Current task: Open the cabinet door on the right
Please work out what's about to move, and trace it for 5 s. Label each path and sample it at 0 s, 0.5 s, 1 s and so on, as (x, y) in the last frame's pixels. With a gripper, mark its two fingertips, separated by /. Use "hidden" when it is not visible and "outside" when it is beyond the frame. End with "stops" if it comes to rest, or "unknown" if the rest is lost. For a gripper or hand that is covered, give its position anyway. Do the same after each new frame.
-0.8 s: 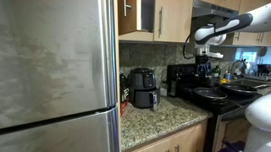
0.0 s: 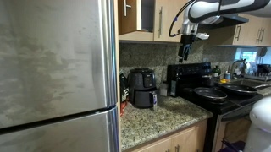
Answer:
gripper: (185, 60)/(181, 62) (182, 48)/(176, 47) (181, 42)/(174, 41) (174, 30)/(165, 27) (170, 27)/(162, 23) (167, 25)/(158, 21) (164, 28)/(156, 25) (162, 28)/(157, 26) (161, 27)/(159, 27) (161, 26)/(160, 26) (164, 26)/(162, 26)

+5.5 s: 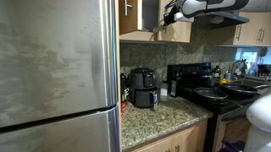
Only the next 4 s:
light wooden cabinet door: (175, 18) (176, 18) (179, 18) (181, 18) (185, 17) (190, 17) (195, 17) (203, 17) (205, 17)
gripper: (166, 25)/(165, 25) (167, 25)/(165, 25) (174, 24)/(173, 24) (177, 23)/(175, 23) (184, 22)/(182, 22) (194, 21)/(192, 21) (202, 20)/(200, 20) (228, 17)/(225, 17) (241, 16)/(238, 17)

